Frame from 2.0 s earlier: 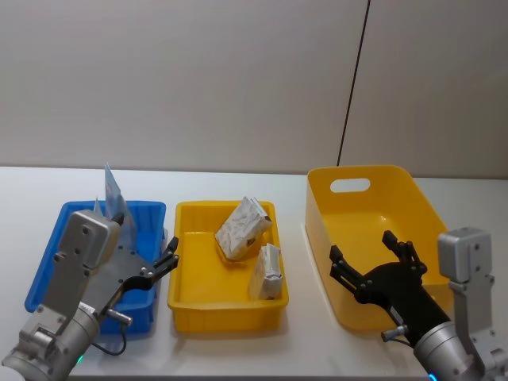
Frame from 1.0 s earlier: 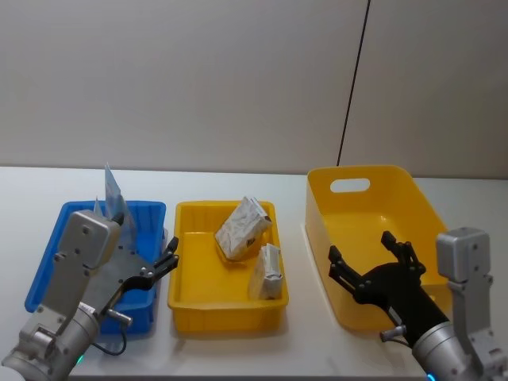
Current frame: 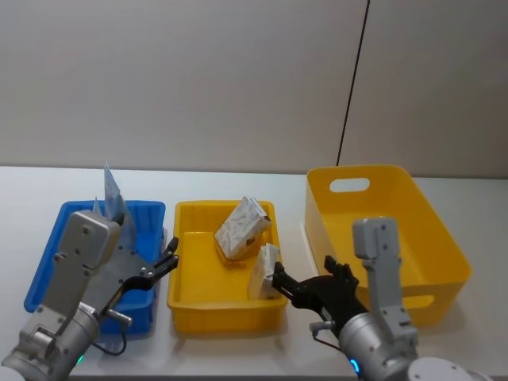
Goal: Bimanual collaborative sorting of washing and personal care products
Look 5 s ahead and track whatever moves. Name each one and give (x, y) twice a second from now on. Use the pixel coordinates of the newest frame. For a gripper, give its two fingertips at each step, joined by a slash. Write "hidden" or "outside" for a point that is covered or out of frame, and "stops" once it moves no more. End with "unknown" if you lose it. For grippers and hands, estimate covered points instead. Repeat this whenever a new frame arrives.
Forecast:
white patterned tissue pack: (266, 273) (266, 273) (266, 273) (265, 273) (262, 272) (255, 272) (250, 272) (238, 265) (242, 238) (279, 208) (343, 200)
robot's right gripper: (276, 265)/(324, 258) (256, 267)/(303, 263) (245, 266)/(291, 264) (237, 262)/(282, 260) (232, 262)/(276, 260) (234, 262)/(269, 260) (243, 260)/(259, 259) (243, 242)/(247, 242) (248, 206)/(250, 205) (287, 177)/(290, 177) (351, 171)/(354, 170)

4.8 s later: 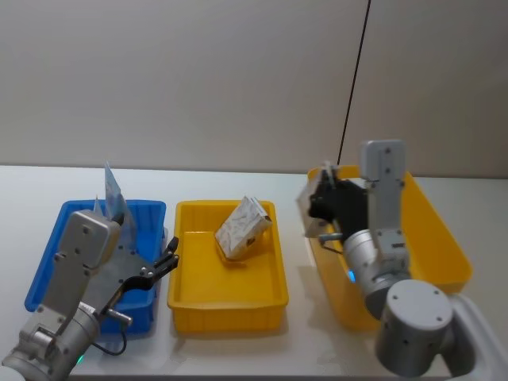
white patterned tissue pack: (319, 201) (379, 199) (384, 227) (389, 254) (395, 282) stops
light blue refill pouch: (105, 256) (105, 256) (105, 256) (105, 256) (105, 256) (105, 256) (105, 256) (105, 256) (104, 255) (102, 253) (106, 242)
robot's left gripper: (123, 216)/(174, 242) (123, 216)/(174, 242) (123, 216)/(174, 242) (123, 216)/(174, 242) (110, 217)/(162, 241) (79, 226)/(133, 242) (66, 231)/(119, 243) (73, 235)/(123, 247) (83, 237)/(121, 246) (94, 239)/(112, 244) (98, 228)/(112, 232)
robot's right gripper: (326, 172)/(328, 172) (381, 169)/(384, 169) (389, 178)/(414, 174) (369, 181)/(418, 173) (354, 175)/(406, 167) (350, 173)/(402, 165) stops

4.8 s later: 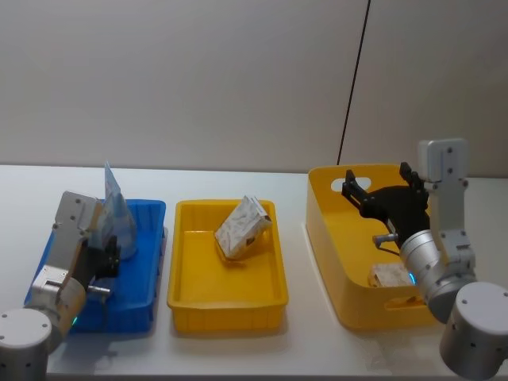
white patterned tissue pack: (243, 229) (243, 229) (243, 229) (243, 229) (243, 229) (243, 229) (242, 233) (239, 238) stops
light blue refill pouch: (102, 252) (114, 228) (126, 205) (169, 186) (217, 175) (237, 170) (243, 168) stops
robot's left gripper: (97, 236)/(112, 240) (98, 212)/(112, 217) (116, 189)/(130, 194) (172, 172)/(186, 179) (223, 161)/(236, 169) (240, 157)/(253, 166) (245, 156)/(258, 165) stops
robot's right gripper: (349, 173)/(401, 164) (349, 173)/(401, 164) (349, 173)/(401, 164) (349, 173)/(401, 164) (347, 174)/(399, 165) (328, 187)/(378, 173) (304, 208)/(350, 186) (273, 228)/(314, 198) (252, 232)/(291, 199) (238, 225)/(275, 192) (218, 224)/(254, 191)

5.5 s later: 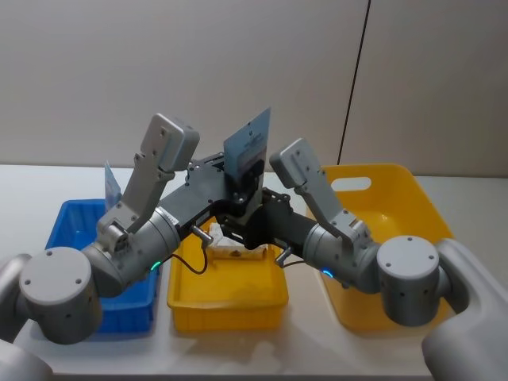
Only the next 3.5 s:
light blue refill pouch: (245, 168) (243, 168) (258, 160) (296, 154) (344, 159) (379, 173) (392, 186) (389, 189)
robot's left gripper: (247, 155)/(260, 164) (244, 152)/(266, 167) (234, 145)/(276, 174) stops
robot's right gripper: (216, 214)/(241, 192) (212, 214)/(236, 193) (224, 203)/(249, 186) (262, 193)/(289, 182) (310, 194)/(338, 190) (353, 212)/(382, 210) (365, 228)/(393, 226) (356, 227)/(391, 222)

